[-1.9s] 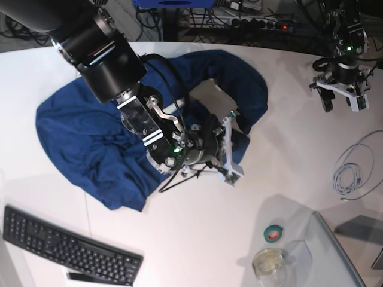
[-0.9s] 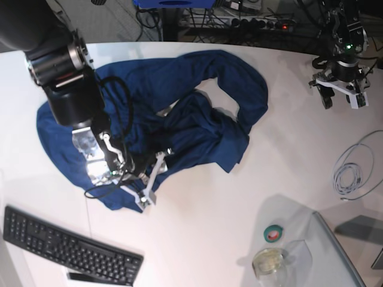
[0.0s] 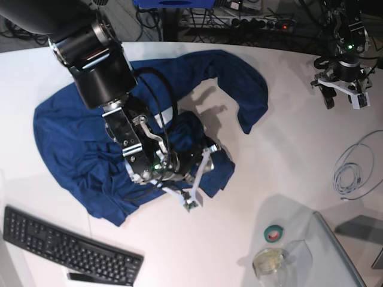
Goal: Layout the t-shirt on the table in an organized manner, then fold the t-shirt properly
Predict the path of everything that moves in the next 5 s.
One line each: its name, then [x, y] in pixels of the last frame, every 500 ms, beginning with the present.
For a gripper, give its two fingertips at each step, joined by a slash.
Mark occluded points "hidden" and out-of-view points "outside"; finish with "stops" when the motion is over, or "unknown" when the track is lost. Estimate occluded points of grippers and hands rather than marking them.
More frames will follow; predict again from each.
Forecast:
dark blue t-shirt: [138, 130] [138, 130] [138, 130] [138, 130] [142, 129] [144, 129] [145, 129] [145, 129] [150, 126] stops
robot's left gripper: [348, 100]/[329, 105] [348, 98]/[328, 103] [348, 97]/[328, 102] [348, 95]/[328, 100] [348, 96]/[329, 101] [347, 99]/[327, 104] [255, 148]/[255, 148] [252, 130]/[252, 130] [270, 145]/[270, 145] [341, 117]/[340, 117] [341, 99]/[341, 99]
robot's right gripper: [209, 170]/[189, 178] [211, 165]/[192, 173] [216, 170]/[197, 177] [213, 171]/[210, 172] [250, 157]/[249, 157] [245, 132]/[231, 147] [70, 136]/[51, 134] [54, 100]/[38, 97] [45, 112]/[27, 108] [52, 123]/[35, 119] [41, 141]/[41, 141]

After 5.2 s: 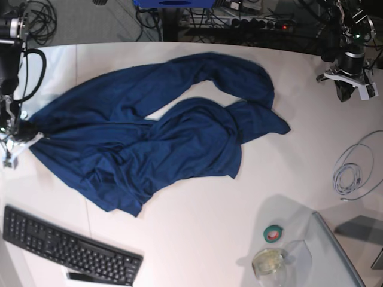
dark blue t-shirt: [148, 127] [130, 126] [127, 126] [127, 126] [127, 126] [126, 127] [114, 137] [109, 142] stops
robot's left gripper: [342, 99]/[342, 99] [340, 100]/[340, 100] [337, 93]/[337, 93] [330, 96]/[330, 96] [331, 94]/[331, 94] [330, 89]/[330, 89] [330, 89]/[330, 89] [331, 89]/[330, 89] [332, 91]/[332, 91] [332, 84]/[332, 84] [334, 79]/[334, 79]
robot's right gripper: [28, 141]/[27, 141] [32, 152]/[31, 152] [68, 162]/[68, 162] [58, 177]/[33, 174] [69, 183]/[46, 179] [58, 209]/[57, 209] [51, 257]/[50, 257] [59, 262]/[35, 257] [134, 166]/[110, 179] [195, 169]/[171, 182] [197, 174]/[174, 181]

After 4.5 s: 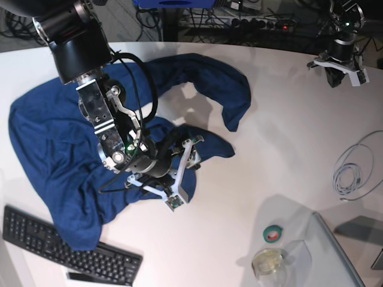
dark blue t-shirt: [109, 142] [109, 142] [109, 141] [110, 140] [102, 135] [102, 135] [101, 136] [101, 138] [104, 142] [115, 149] [114, 150]
robot's left gripper: [332, 84]/[332, 84] [334, 79]/[334, 79] [336, 81]/[336, 81] [337, 86]/[337, 86] [338, 90]/[338, 90] [338, 89]/[338, 89] [339, 82]/[339, 82] [350, 79]/[350, 79] [350, 73]/[350, 73] [349, 79]/[349, 79] [348, 79]/[348, 79]
robot's right gripper: [195, 169]/[171, 182] [197, 174]/[174, 181] [179, 171]/[178, 172] [170, 172]/[169, 173] [105, 140]/[103, 140] [156, 134]/[139, 145] [198, 152]/[177, 169] [178, 179]/[177, 180] outside outside outside

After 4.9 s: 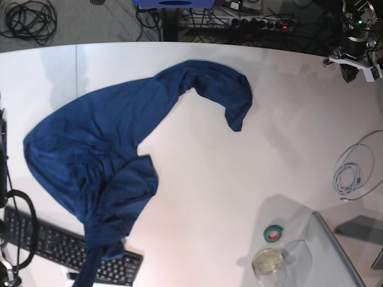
robot's left gripper: [348, 79]/[348, 79] [345, 78]/[345, 78] [342, 79]/[342, 79] [327, 85]/[327, 85] [324, 74]/[324, 74] [325, 76]/[325, 76] [330, 97]/[330, 97] [332, 101]/[332, 101] [332, 96]/[332, 96] [337, 98]/[337, 98] [342, 97]/[341, 97]
robot's right gripper: outside outside [92, 244]/[61, 252] [148, 197]/[120, 208] [161, 200]/[135, 208] [160, 190]/[143, 194] [164, 193]/[164, 193] [146, 215]/[118, 215] [141, 202]/[128, 202] [155, 219]/[155, 219] [156, 195]/[130, 194]

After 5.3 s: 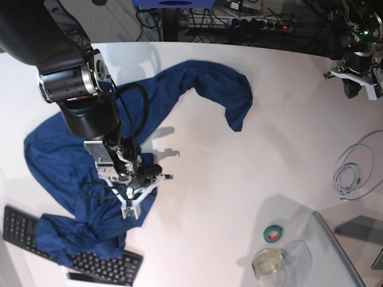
dark blue t-shirt: [111, 156] [129, 161] [147, 157] [150, 155] [134, 143] [123, 136] [123, 136] [132, 136] [141, 135] stops
robot's left gripper: [349, 95]/[349, 95] [348, 96]/[348, 96] [347, 100]/[347, 100] [310, 109]/[309, 109] [299, 116]/[299, 116] [332, 111]/[332, 111] [346, 96]/[346, 96] [346, 97]/[346, 97] [347, 97]/[347, 97] [346, 91]/[346, 91] [345, 87]/[345, 87]
robot's right gripper: [146, 192]/[143, 192] [156, 224]/[152, 225] [213, 150]/[199, 158] [94, 154]/[94, 154] [10, 145]/[10, 145] [159, 166]/[139, 171] [185, 159]/[164, 166] [209, 160]/[208, 161] [256, 153]/[251, 160] [117, 221]/[94, 220] [104, 204]/[83, 200]

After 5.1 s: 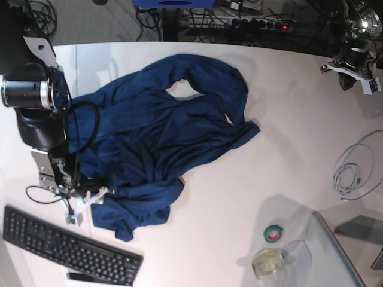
dark blue t-shirt: [142, 134] [142, 134] [143, 133] [146, 131] [159, 131] [165, 130] [165, 130] [170, 131] [179, 131] [187, 132] [187, 132]
robot's left gripper: [345, 87]/[345, 87] [344, 84]/[344, 84] [344, 84]/[344, 84] [345, 85]/[345, 85] [344, 84]/[344, 84] [344, 84]/[344, 84] [344, 85]/[344, 85] [341, 76]/[341, 76] [342, 88]/[342, 88] [341, 87]/[341, 87] [341, 84]/[341, 84]
robot's right gripper: [102, 203]/[86, 199] [96, 217]/[88, 216] [95, 194]/[94, 194] [125, 254]/[124, 254] [267, 205]/[258, 214] [155, 229]/[136, 232] [178, 193]/[168, 197] [190, 211]/[189, 211] [245, 197]/[244, 197] [224, 174]/[203, 189] [87, 191]/[68, 190]

